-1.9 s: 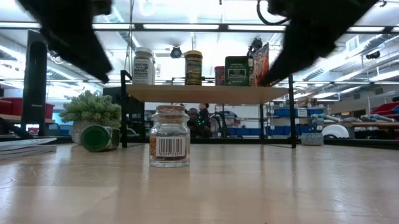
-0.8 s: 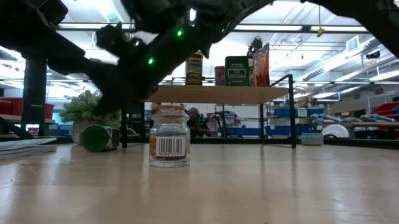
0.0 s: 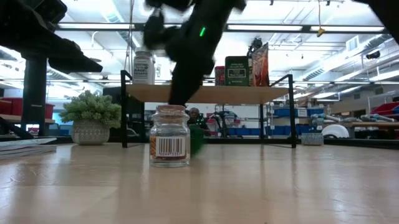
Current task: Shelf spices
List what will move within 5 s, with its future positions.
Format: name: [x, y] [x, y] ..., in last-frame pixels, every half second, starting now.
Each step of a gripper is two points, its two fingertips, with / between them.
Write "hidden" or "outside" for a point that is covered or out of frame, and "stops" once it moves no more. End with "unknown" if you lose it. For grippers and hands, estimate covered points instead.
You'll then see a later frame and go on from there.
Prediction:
green-capped oregano jar: [184, 139] [230, 141] [230, 141] [230, 141] [230, 141] [230, 141] [230, 141] [230, 141] [233, 137] [242, 125] [250, 114]
robot's left gripper: [102, 68]/[82, 56] [101, 68]/[80, 52] [106, 75]/[78, 56] [123, 83]/[97, 65] [125, 84]/[101, 67] [127, 81]/[103, 66] [136, 71]/[118, 59] [134, 78]/[115, 68] [135, 76]/[116, 65] [135, 74]/[117, 62] [138, 70]/[123, 57]
robot's right gripper: [168, 115]/[168, 115] [234, 40]/[234, 41] [284, 95]/[284, 95] [285, 121]/[288, 122] [271, 120]/[278, 134] [258, 97]/[260, 112] [263, 104]/[265, 112] [269, 122]/[277, 129] [250, 159]/[264, 155] [232, 153]/[246, 150] [246, 114]/[252, 122]

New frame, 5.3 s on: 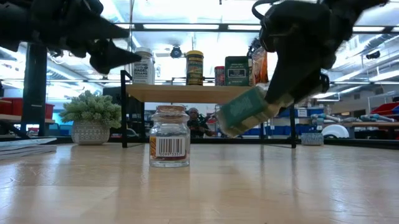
green-capped oregano jar: [256, 107] [285, 97] [314, 87] [334, 83] [317, 105] [300, 127] [288, 144] [299, 144] [305, 141] [294, 126] [284, 111]
robot's left gripper: [141, 57]/[129, 35] [142, 52]/[131, 22] [142, 53]/[132, 21] [145, 68]/[136, 41] [145, 75]/[138, 48] [145, 75]/[138, 48] [145, 77]/[138, 48] [144, 81]/[140, 54] [144, 82]/[142, 58] stops
robot's right gripper: [267, 103]/[274, 113] [255, 46]/[266, 62] [298, 51]/[314, 65] [335, 63]/[352, 72] [329, 69]/[345, 77] [328, 74]/[324, 83] [290, 96]/[283, 98] [314, 107]/[303, 109] [301, 71]/[276, 88] [312, 140]/[265, 144] [273, 130]/[251, 129]

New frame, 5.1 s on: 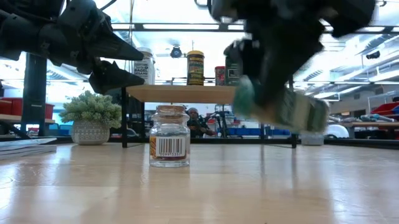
green-capped oregano jar: [282, 108] [261, 71] [248, 83] [237, 108] [233, 118] stops
robot's left gripper: [144, 81]/[143, 58] [144, 81]/[143, 58] [144, 80]/[143, 56] [144, 80]/[143, 57] [144, 80]/[143, 57] [144, 81]/[143, 57] [144, 81]/[143, 57] [144, 79]/[144, 54] [153, 63]/[152, 35] [176, 9]/outside [202, 27]/[206, 4]
robot's right gripper: [259, 108]/[242, 109] [239, 32]/[241, 40] [224, 64]/[226, 71] [211, 78]/[217, 91] [212, 54]/[217, 69] [244, 18]/[252, 33] [302, 61]/[298, 69] [317, 57]/[312, 66] [341, 84]/[336, 90] [368, 110]/[360, 114] [359, 106]/[352, 109]

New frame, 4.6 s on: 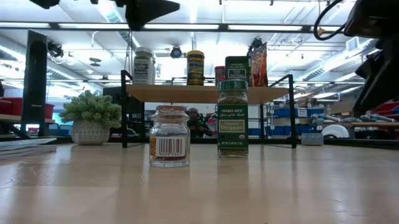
green-capped oregano jar: [233, 118] [233, 118] [233, 118] [234, 118] [234, 118] [234, 118] [234, 118] [234, 118] [229, 118] [231, 77] [193, 39]
robot's left gripper: [179, 6]/outside [207, 33]/[209, 14] [228, 80]/[226, 71] [228, 97]/[228, 91] [234, 99]/[237, 91] [235, 112]/[238, 108] [235, 120]/[237, 117] [235, 120]/[237, 118] [231, 118]/[231, 116] [231, 81]/[231, 75] [196, 42]/[190, 30]
robot's right gripper: [363, 109]/[356, 112] [359, 105]/[351, 108] [358, 103]/[350, 107] [358, 103]/[350, 106] [358, 102]/[350, 106] stops

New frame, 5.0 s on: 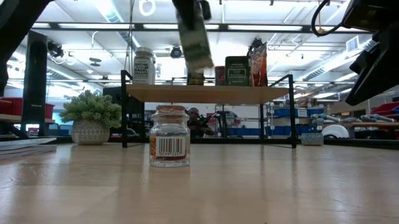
green-capped oregano jar: [193, 39] [186, 12] [176, 42] [170, 56] [167, 63] [168, 68] [169, 69] [168, 69] [166, 69] [168, 70] [170, 72]
robot's left gripper: [196, 42]/[190, 30] [186, 19]/[185, 8] [177, 45]/[177, 38] [170, 59]/[169, 54] [166, 64]/[167, 59] [167, 71]/[166, 67] [169, 71]/[169, 69] [167, 71]/[167, 68] [167, 71]/[167, 68] [162, 77]/[162, 75] [166, 70]/[166, 67]
robot's right gripper: [356, 99]/[348, 103] [356, 98]/[347, 102] [355, 96]/[347, 101] [355, 96]/[346, 100] [354, 96]/[345, 100] [351, 94]/[343, 99] [348, 94]/[340, 97] stops

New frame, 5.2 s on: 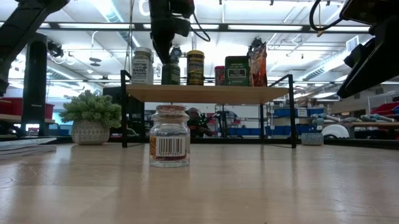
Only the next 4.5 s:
robot's left gripper: [165, 67]/[166, 64] [165, 44]/[169, 40] [164, 3]/outside [144, 20]/[143, 9] [139, 54]/[137, 45] [134, 68]/[131, 62] stops
robot's right gripper: [348, 92]/[339, 96] [348, 91]/[339, 96] [347, 91]/[339, 95] [339, 67]/[331, 76] [299, 9]/[292, 25] [243, 27]/[244, 34] [199, 12]/[199, 12] [155, 14]/[155, 14] [174, 44]/[174, 44] [175, 54]/[175, 54]

